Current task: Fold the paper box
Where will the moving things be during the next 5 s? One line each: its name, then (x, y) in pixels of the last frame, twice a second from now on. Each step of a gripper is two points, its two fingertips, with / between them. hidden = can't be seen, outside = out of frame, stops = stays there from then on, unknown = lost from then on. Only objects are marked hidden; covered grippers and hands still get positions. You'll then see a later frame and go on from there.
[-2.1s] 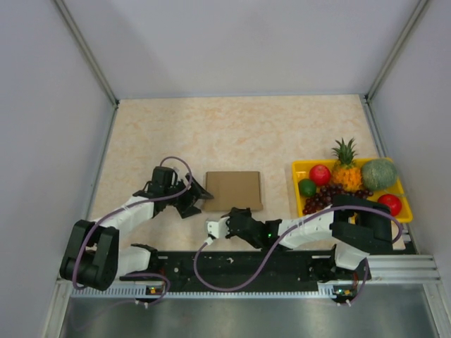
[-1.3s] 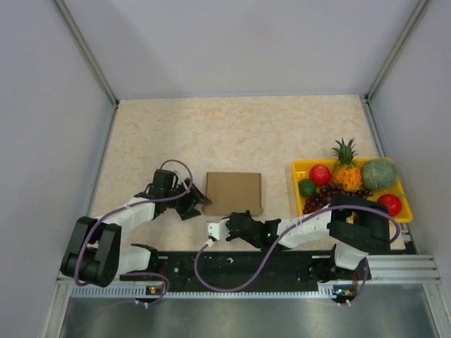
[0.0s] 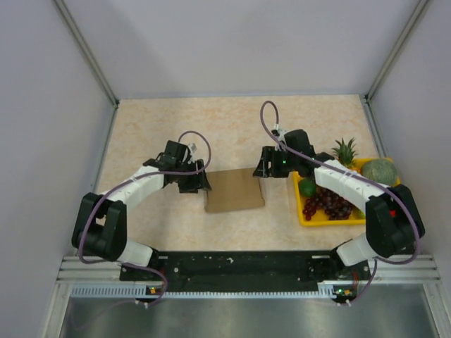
brown cardboard box: (235, 190) (235, 190) (235, 189) (236, 189) (237, 192) (238, 197) (238, 198) (237, 199) (235, 202) (232, 203) (229, 197)
robot's left gripper: (198, 191)/(210, 189) (206, 190)/(214, 189) (209, 189)/(214, 188) (211, 189)/(215, 189) (209, 192)/(218, 192) (209, 199)/(225, 199) (209, 209)/(224, 208) (209, 209)/(224, 208) (208, 216)/(221, 212) (206, 221)/(218, 213) (207, 222)/(220, 215)
robot's right gripper: (254, 174)/(265, 174) (257, 184)/(262, 185) (260, 186)/(261, 186) (259, 184)/(259, 184) (256, 185)/(263, 186) (259, 200)/(267, 200) (259, 203)/(268, 203) (256, 198)/(265, 198) (257, 200)/(265, 204) (254, 187)/(261, 198) (246, 176)/(253, 186)

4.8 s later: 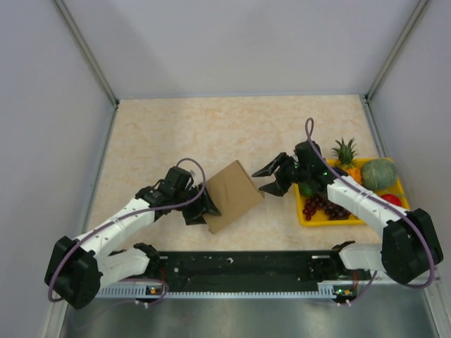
brown cardboard box: (231, 197) (228, 200) (229, 201) (231, 199) (232, 194) (229, 179) (228, 176) stops
robot's left gripper: (208, 221)/(221, 213) (204, 226)/(216, 221) (208, 222)/(219, 218) (213, 219)/(223, 216) (214, 217)/(226, 214) (207, 204)/(219, 201) (204, 197)/(217, 196) (212, 187)/(224, 188) (205, 192)/(214, 183) (215, 198)/(221, 189) (213, 201)/(220, 189)
robot's right gripper: (252, 177)/(258, 188) (240, 190)/(248, 193) (247, 205)/(257, 201) (246, 198)/(257, 195) (240, 195)/(252, 191) (208, 211)/(218, 204) (233, 173)/(250, 167) (239, 172)/(254, 170) (236, 166)/(251, 155) (236, 175)/(248, 162) (237, 175)/(251, 161)

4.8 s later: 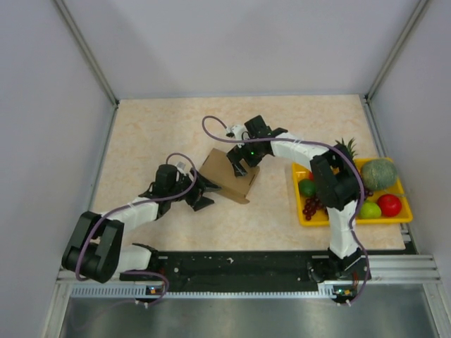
brown cardboard box: (228, 175) (228, 175) (228, 175) (228, 175) (228, 175) (230, 175) (230, 179) (231, 182) (231, 182) (231, 185) (232, 188)
robot's left gripper: (214, 200)/(221, 188) (200, 204)/(206, 191) (177, 207)/(184, 193) (185, 194)/(193, 184) (189, 165)/(203, 158) (201, 170)/(214, 166) (202, 183)/(210, 179) (201, 190)/(214, 184) (204, 191)/(214, 187) (206, 193)/(216, 189) (206, 199)/(216, 195)
robot's right gripper: (236, 176)/(249, 162) (241, 169)/(258, 155) (224, 197)/(228, 189) (233, 191)/(240, 185) (250, 202)/(258, 204) (249, 198)/(252, 201) (256, 199)/(259, 202) (262, 202)/(266, 205) (260, 198)/(263, 200) (263, 201)/(263, 201) (263, 202)/(263, 202)

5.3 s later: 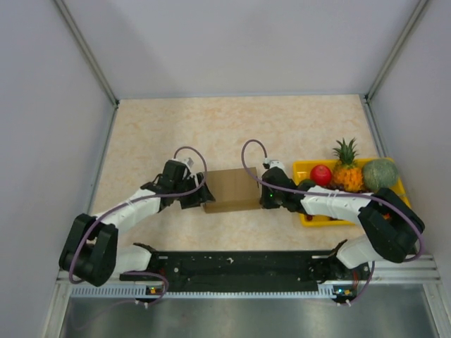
brown cardboard box: (232, 190) (230, 195) (227, 199) stops
robot's left gripper: (200, 204)/(214, 199) (199, 177)/(214, 173) (221, 172)/(234, 175) (222, 180)/(233, 185) (224, 180)/(235, 184) stops

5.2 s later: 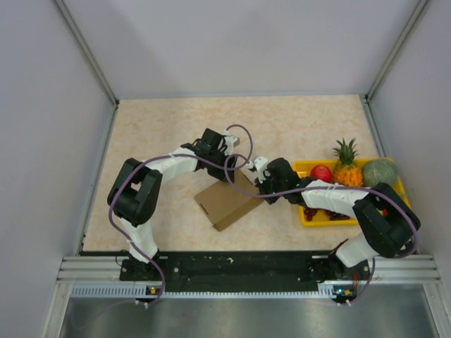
brown cardboard box: (229, 200) (228, 199) (221, 197) (219, 197) (222, 198) (223, 198) (222, 197) (219, 197) (221, 198) stops
robot's left gripper: (226, 178)/(234, 182) (226, 177)/(233, 181) (216, 170)/(227, 171) (193, 181)/(206, 179) (195, 211)/(206, 207) (208, 237)/(218, 235) (196, 204)/(209, 200) (188, 185)/(206, 183) (200, 190)/(214, 190) (200, 195)/(211, 191) (201, 195)/(211, 191)
robot's right gripper: (260, 195)/(260, 195) (259, 193)/(259, 193) (253, 186)/(253, 186) (250, 185)/(250, 185) (250, 188)/(250, 188) (252, 192)/(252, 192) (252, 188)/(252, 188) (250, 185)/(250, 185) (250, 184)/(250, 184) (250, 178)/(258, 175) (240, 225)/(246, 217)

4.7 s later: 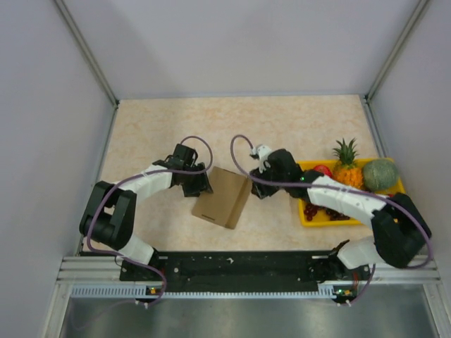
brown cardboard box: (222, 198) (223, 198) (223, 198) (227, 194) (236, 189) (238, 191) (235, 194) stops
robot's left gripper: (201, 195)/(211, 191) (200, 196)/(211, 192) (201, 197)/(212, 192) (204, 200)/(214, 194) (225, 204)/(234, 197) (224, 211)/(233, 203) (197, 197)/(210, 188) (197, 163)/(202, 164) (210, 155)/(214, 159) (208, 157)/(214, 163) (208, 162)/(213, 167)
robot's right gripper: (252, 191)/(259, 186) (244, 210)/(252, 206) (240, 205)/(244, 207) (241, 194)/(241, 194) (248, 177)/(248, 177) (240, 183)/(240, 183) (240, 184)/(240, 184) (238, 183)/(238, 183) stops

